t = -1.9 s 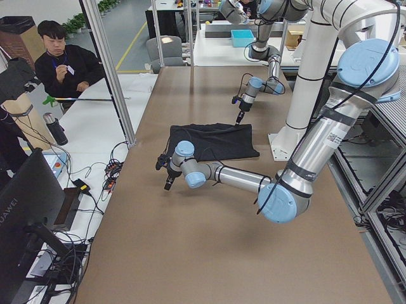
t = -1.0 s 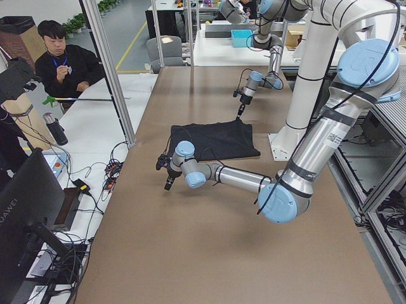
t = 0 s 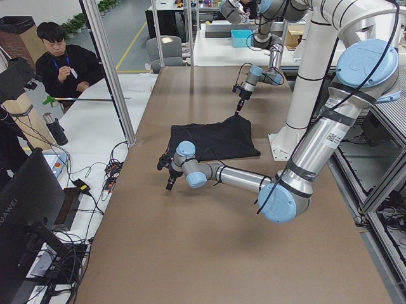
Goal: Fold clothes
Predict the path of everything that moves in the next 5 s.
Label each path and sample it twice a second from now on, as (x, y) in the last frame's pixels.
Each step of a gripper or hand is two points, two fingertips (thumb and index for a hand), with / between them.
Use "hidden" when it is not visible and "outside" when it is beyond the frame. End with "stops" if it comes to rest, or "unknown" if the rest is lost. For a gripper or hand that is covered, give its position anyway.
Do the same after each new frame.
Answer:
left gripper: (167, 189)/(170, 190) (167, 190)/(170, 190) (176, 187)/(178, 187) (202, 178)/(203, 177) (229, 169)/(228, 166) (246, 162)/(244, 159) (254, 157)/(252, 154) (255, 156)/(253, 153) stops

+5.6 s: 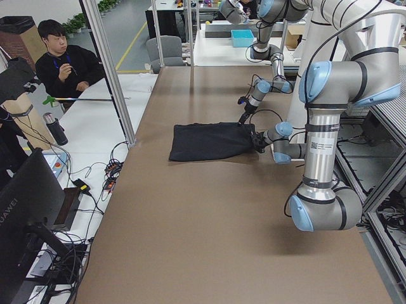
left gripper: (255, 151)/(254, 149) (255, 151)/(254, 149) (255, 151)/(254, 149) (255, 150)/(254, 148) (255, 150)/(254, 148) (256, 146)/(255, 144) (249, 140)/(248, 138) (241, 134)/(241, 132) (225, 139)/(224, 137) (207, 145)/(206, 143) (195, 149)/(194, 147)
right gripper: (237, 125)/(240, 126) (237, 126)/(240, 127) (237, 127)/(240, 128) (237, 128)/(240, 129) (237, 129)/(239, 129) (239, 125)/(241, 125) (239, 119)/(241, 120) (239, 113)/(241, 114) (226, 115)/(228, 116) (211, 119)/(213, 121) (205, 119)/(207, 120)
hand on the right: (79, 86)/(77, 90) (79, 86)/(77, 90) (79, 86)/(77, 90) (79, 86)/(77, 90) (79, 86)/(77, 90) (79, 86)/(77, 90) (78, 85)/(76, 88) (77, 83)/(74, 85) (75, 78)/(73, 78) (73, 72)/(71, 71) (71, 69)/(70, 67)

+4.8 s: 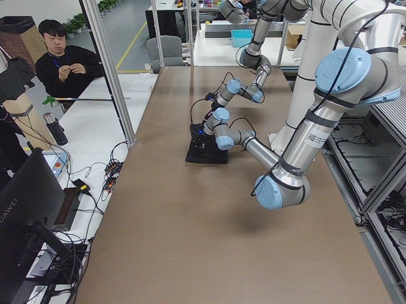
left gripper: (197, 149)/(196, 146) (192, 149)/(191, 147) (190, 150)/(189, 148) (192, 152)/(190, 150) (192, 154)/(191, 151) (193, 154)/(192, 152) (193, 155)/(192, 153) (196, 154)/(195, 152) (204, 149)/(202, 146) (196, 150)/(195, 148) (181, 154)/(180, 152)
right gripper: (203, 122)/(205, 123) (207, 116)/(209, 117) (211, 118)/(213, 118) (216, 125)/(218, 126) (213, 128)/(216, 129) (201, 126)/(204, 127) (189, 124)/(191, 125) (182, 122)/(184, 123) (185, 121)/(188, 122) (188, 120)/(191, 121) (191, 119)/(193, 120)
hand on the left: (69, 68)/(70, 67) (68, 69)/(70, 67) (68, 69)/(70, 67) (67, 69)/(69, 67) (67, 69)/(69, 67) (67, 69)/(69, 67) (67, 69)/(69, 67) (67, 70)/(69, 68) (68, 73)/(70, 71) (61, 81)/(63, 79) (50, 92)/(53, 90)
hand on the right: (72, 69)/(70, 67) (71, 69)/(70, 67) (71, 68)/(69, 66) (71, 68)/(69, 66) (70, 68)/(69, 66) (70, 68)/(69, 66) (70, 68)/(69, 66) (71, 69)/(69, 67) (72, 71)/(71, 72) (72, 73)/(70, 76) (71, 75)/(68, 78)

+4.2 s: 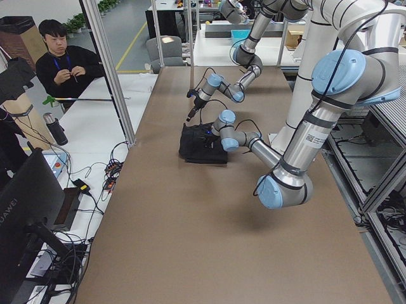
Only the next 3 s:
left gripper: (206, 147)/(205, 144) (191, 151)/(190, 149) (176, 156)/(175, 154) (161, 190)/(161, 189) (145, 242)/(147, 242) (133, 282)/(137, 283) outside
right gripper: (187, 120)/(189, 122) (189, 120)/(192, 121) (192, 119)/(194, 120) (195, 106)/(198, 107) (198, 87)/(202, 87) (203, 66)/(207, 66) (211, 44)/(215, 44)
hand on the left: (69, 73)/(70, 72) (57, 85)/(60, 83) (46, 96)/(49, 94) (48, 99)/(51, 99) (58, 98)/(61, 100) (66, 97)/(69, 102) (66, 100)/(69, 104)
hand on the right: (73, 72)/(71, 74) (72, 74)/(69, 76) (70, 76)/(68, 79) (70, 77)/(67, 80) (70, 77)/(68, 80) (70, 78)/(68, 82) (70, 83)/(68, 86)

